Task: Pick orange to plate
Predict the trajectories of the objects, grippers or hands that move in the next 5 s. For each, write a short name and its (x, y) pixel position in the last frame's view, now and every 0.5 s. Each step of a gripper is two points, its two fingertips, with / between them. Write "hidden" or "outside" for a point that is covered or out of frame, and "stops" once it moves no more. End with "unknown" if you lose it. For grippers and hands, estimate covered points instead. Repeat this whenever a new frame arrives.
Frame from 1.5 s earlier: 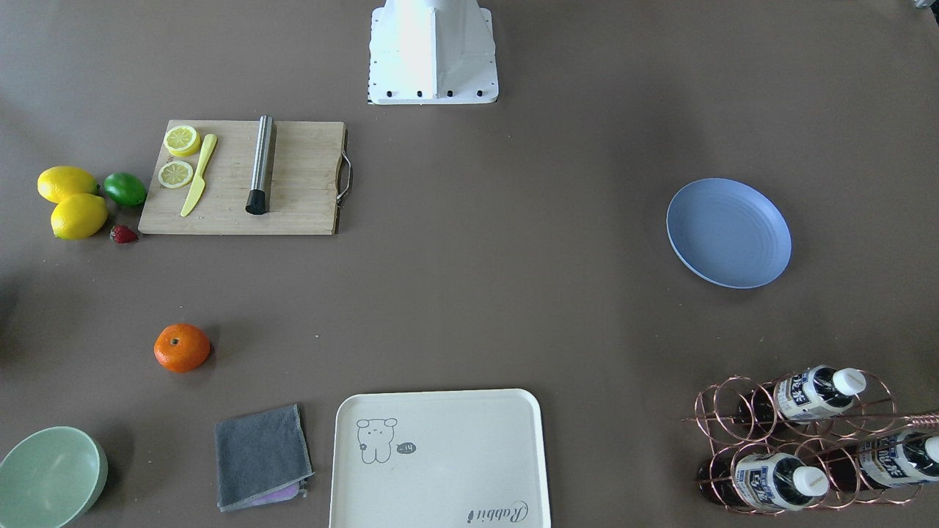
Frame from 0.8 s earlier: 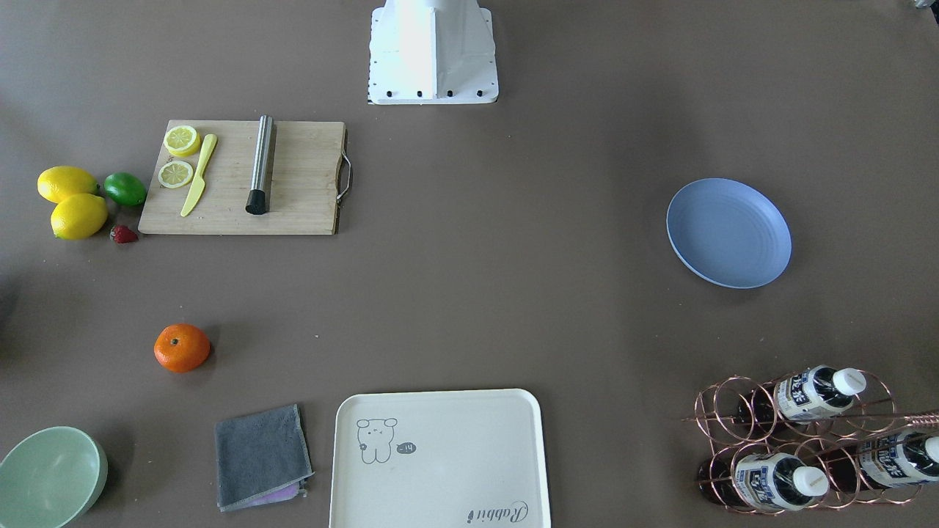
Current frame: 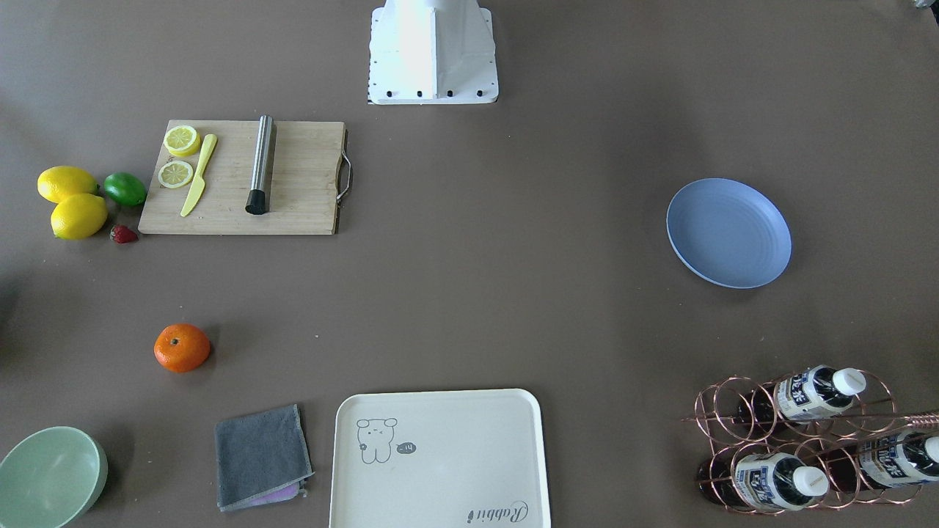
blue plate: (729, 233) (729, 233) (729, 233) (729, 233) (729, 233) (729, 233) (729, 233) (727, 233) (726, 233) (695, 234) (640, 234)
robot's left gripper: outside outside outside outside outside/(907, 176) (871, 222)/(826, 214) (811, 242)/(772, 234) (789, 243)/(766, 239) (786, 243)/(770, 240) (771, 236)/(769, 236) (724, 229)/(723, 229)

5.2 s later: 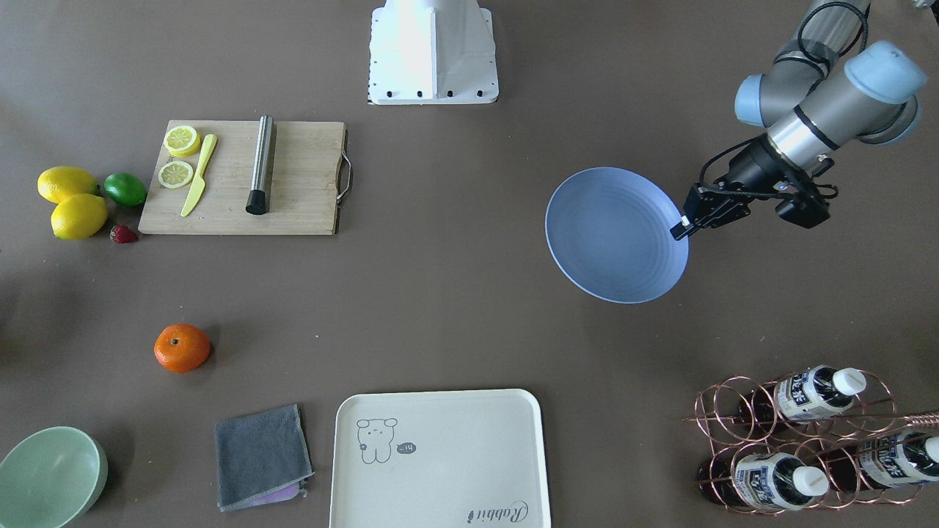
blue plate: (616, 235) (495, 246) (446, 256) (435, 262) stops
orange: (182, 348) (182, 348) (182, 348) (182, 348) (182, 348) (182, 348) (182, 348) (182, 348) (182, 348) (198, 346) (218, 345)
robot's left gripper: (679, 237)/(677, 236) (559, 247)/(557, 247) (500, 249)/(498, 248) (501, 257)/(489, 256) (585, 261)/(542, 258) (761, 262)/(711, 252) outside/(885, 222) outside/(937, 194) outside stops
robot's right gripper: outside outside outside outside (50, 283)/outside (136, 321)/(70, 325) (169, 334)/(105, 338) (178, 342)/(115, 345) (196, 350)/(136, 355) (212, 347)/(154, 351) (215, 346)/(163, 350)

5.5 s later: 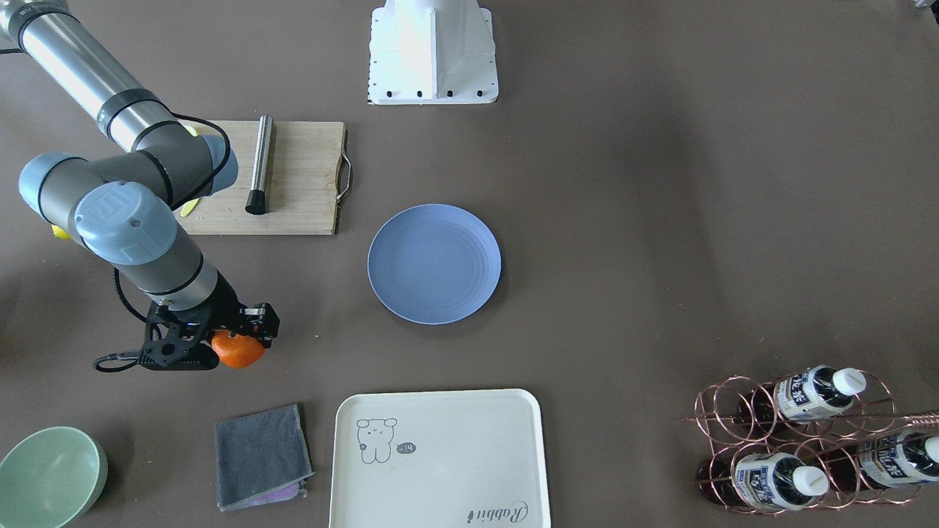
orange: (238, 343) (322, 304) (406, 265) (428, 255) stops
robot's right gripper: (267, 343)/(223, 343) (405, 297)/(363, 290) (447, 263)/(408, 256) (449, 262)/(410, 254) (457, 269)/(406, 260) (377, 297)/(317, 291) (140, 323)/(64, 326) outside outside outside outside

